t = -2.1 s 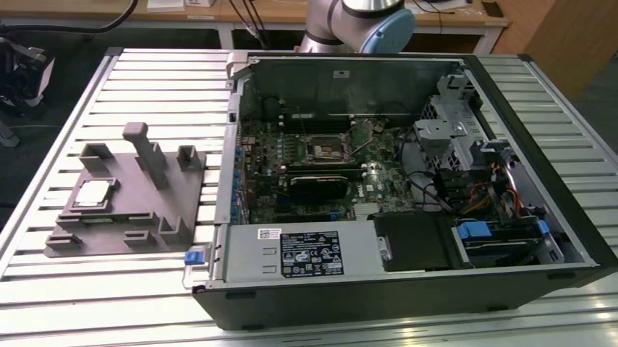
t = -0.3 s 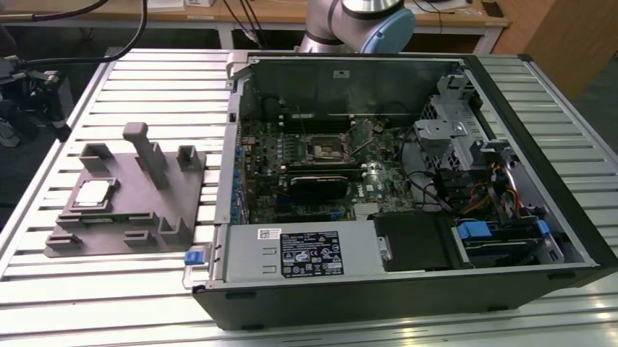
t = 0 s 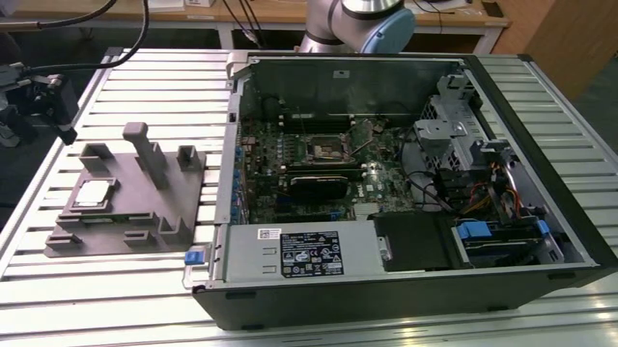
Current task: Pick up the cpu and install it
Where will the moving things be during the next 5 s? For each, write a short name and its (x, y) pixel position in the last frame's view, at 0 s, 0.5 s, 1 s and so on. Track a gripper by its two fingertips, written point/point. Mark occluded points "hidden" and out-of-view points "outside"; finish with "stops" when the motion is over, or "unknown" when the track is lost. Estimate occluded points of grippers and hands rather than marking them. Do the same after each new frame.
gripper: (76, 147)/(43, 146) (80, 151)/(45, 150) (83, 155)/(48, 155) (85, 158)/(50, 159) (88, 162)/(53, 163) (92, 165)/(53, 167) (95, 169)/(57, 170) (97, 172)/(59, 174) (99, 175)/(62, 177) (100, 177)/(63, 178) (102, 179)/(65, 180)

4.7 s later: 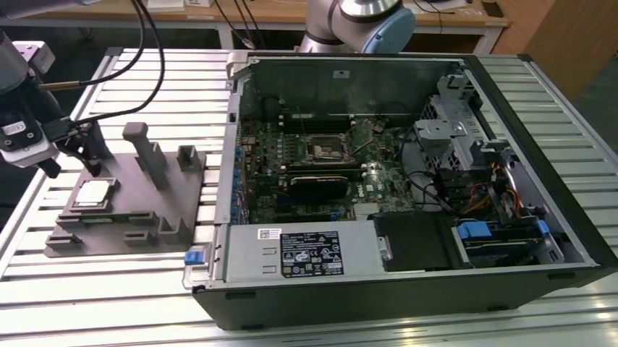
gripper: (101, 177)/(64, 179) (102, 180)/(66, 181) (105, 183)/(69, 184) (109, 186)/(73, 187) (111, 189)/(75, 191) (112, 192)/(77, 193) (112, 193)/(77, 195) (112, 195)/(78, 197) (113, 196)/(79, 198) stops

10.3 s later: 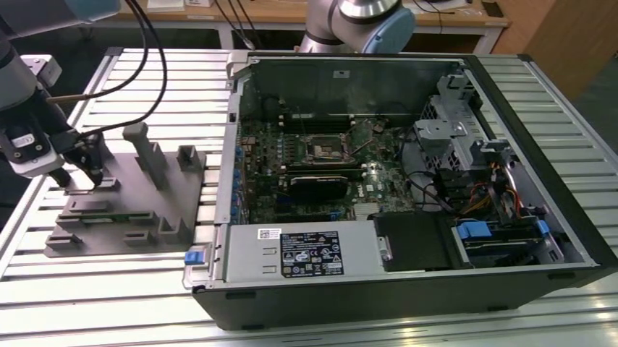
silver square CPU: (81, 181) (78, 179) (76, 176) (72, 172) (67, 167) (62, 161) (58, 158) (56, 156) (54, 153) (52, 150) (48, 147)
gripper: (102, 186)/(74, 187) (100, 183)/(71, 185) (98, 181)/(69, 182) (95, 178)/(66, 179) (91, 172)/(61, 173) (87, 167)/(56, 168) (83, 163)/(52, 164) (81, 160)/(50, 161) (80, 158)/(48, 159) (78, 155)/(46, 156) (76, 152)/(43, 154)

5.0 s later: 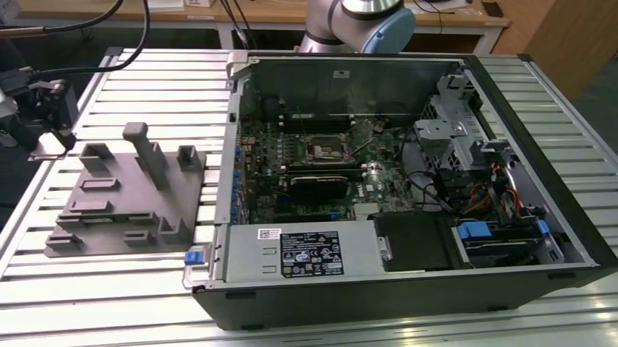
silver square CPU: (48, 147) (45, 144) (43, 141) (40, 138) (36, 134) (32, 129) (28, 124) (24, 120) (20, 115) (18, 111) (14, 105)
gripper: (76, 152)/(43, 154) (73, 150)/(41, 151) (72, 147)/(39, 149) (70, 145)/(36, 146) (67, 141)/(33, 143) (64, 137)/(30, 138) (60, 132)/(25, 133) (56, 127)/(21, 128) (53, 123)/(17, 125) (51, 120)/(14, 121) (47, 116)/(10, 117)

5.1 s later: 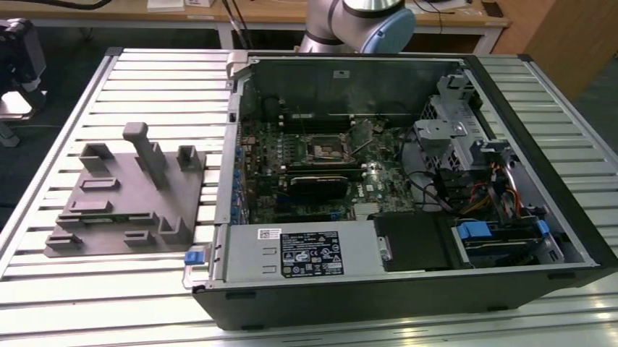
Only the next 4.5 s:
silver square CPU: (14, 104) (9, 99) (5, 93) (1, 87) (6, 87) (11, 87) (16, 87) (21, 88) (26, 88) (32, 88)
gripper: (47, 115)/(10, 116) (43, 110)/(5, 111) (38, 103)/outside (35, 99)/outside (39, 99)/(0, 99) (46, 99)/(7, 99) (50, 98)/(12, 99) (55, 98)/(17, 99) (60, 98)/(21, 99) (66, 98)/(28, 99)

